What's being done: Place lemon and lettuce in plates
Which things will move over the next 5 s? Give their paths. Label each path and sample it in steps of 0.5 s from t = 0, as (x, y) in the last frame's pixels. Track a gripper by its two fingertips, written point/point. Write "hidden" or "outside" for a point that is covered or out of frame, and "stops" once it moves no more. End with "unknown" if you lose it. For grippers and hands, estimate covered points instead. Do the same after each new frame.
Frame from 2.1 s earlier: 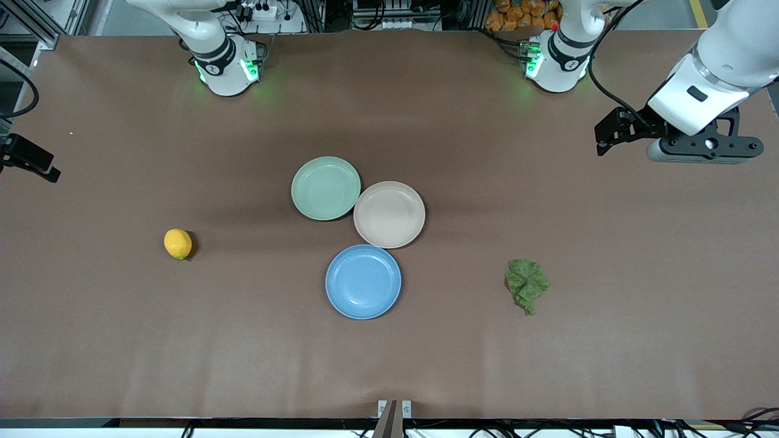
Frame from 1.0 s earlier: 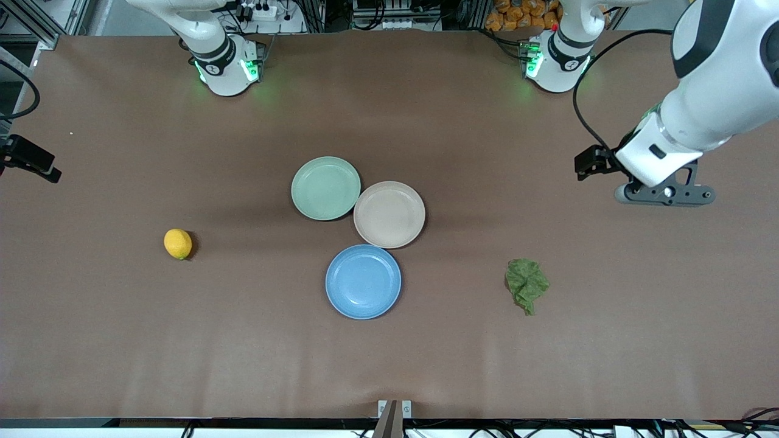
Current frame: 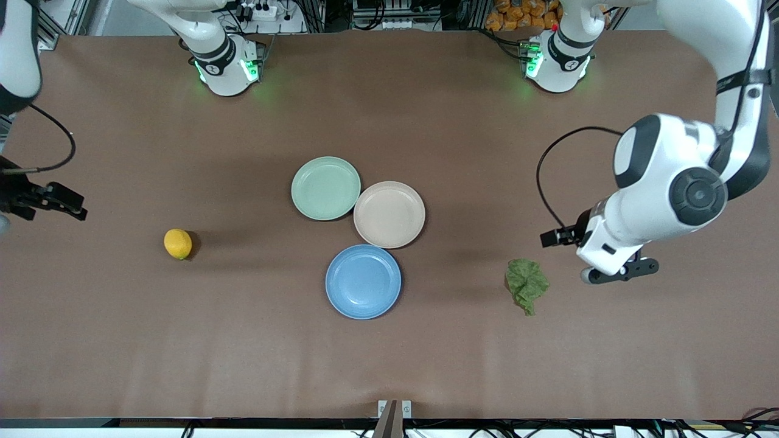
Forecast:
yellow lemon: (178, 243) (178, 243) (178, 243) (178, 243) (178, 243) (179, 245) (179, 245) (180, 245) (219, 258) (259, 272) (298, 276)
robot's left gripper: (546, 244)/(585, 236) (532, 274)/(565, 261) (521, 293)/(550, 277) (516, 294)/(544, 278) (510, 299)/(537, 284) (511, 298)/(533, 286) (522, 294)/(524, 293) (513, 291)/(514, 290) (484, 260)/(485, 259) (435, 231)/(436, 231) (405, 209)/(407, 209)
robot's right gripper: (36, 217)/(83, 216) (52, 228)/(97, 226) (80, 235)/(121, 233) (118, 240)/(154, 238) (145, 248)/(178, 245) (157, 250)/(189, 247) (167, 249)/(190, 247) (167, 248)/(190, 247) (188, 260)/(212, 260) (242, 271)/(266, 275) (289, 286)/(310, 292)

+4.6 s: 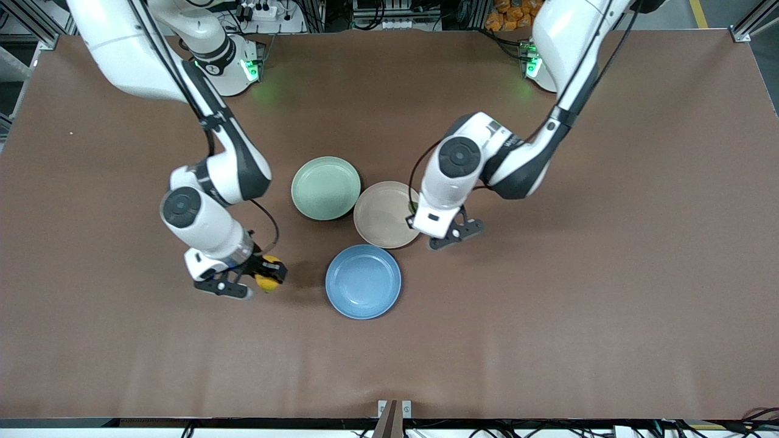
yellow lemon: (268, 275) (307, 277) (345, 278) (347, 282) (338, 283) stops
robot's left gripper: (426, 226)/(427, 225) (402, 208)/(403, 207) (390, 210)/(396, 208) (380, 216)/(409, 207) (416, 248)/(448, 236) (470, 267)/(504, 258) (516, 271)/(552, 265) (548, 242)/(585, 236) (556, 209)/(594, 203) (581, 193)/(625, 192) (603, 181)/(653, 181)
robot's right gripper: (256, 275)/(279, 280) (301, 285)/(323, 291) (340, 278)/(360, 283) (338, 281)/(360, 286) (318, 284)/(347, 293) (263, 277)/(296, 287) (202, 273)/(238, 281) (131, 253)/(171, 255) (83, 222)/(127, 224) (54, 195)/(102, 198) (16, 178)/(71, 182)

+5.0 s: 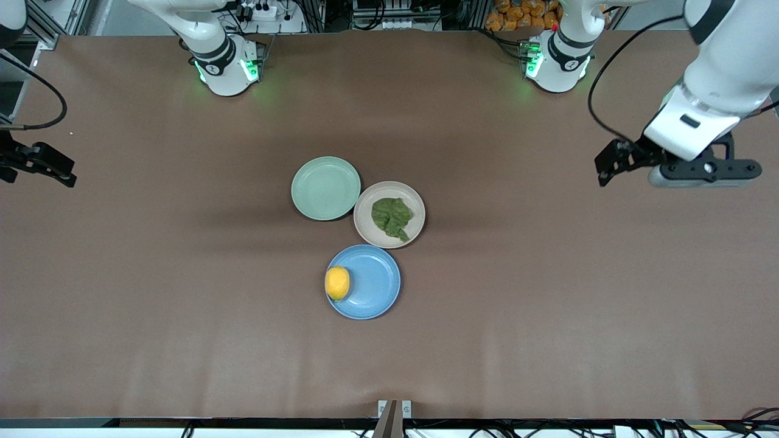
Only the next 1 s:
robot's left gripper: (603, 182)/(652, 182) (610, 151)/(662, 155) (624, 150)/(677, 153)

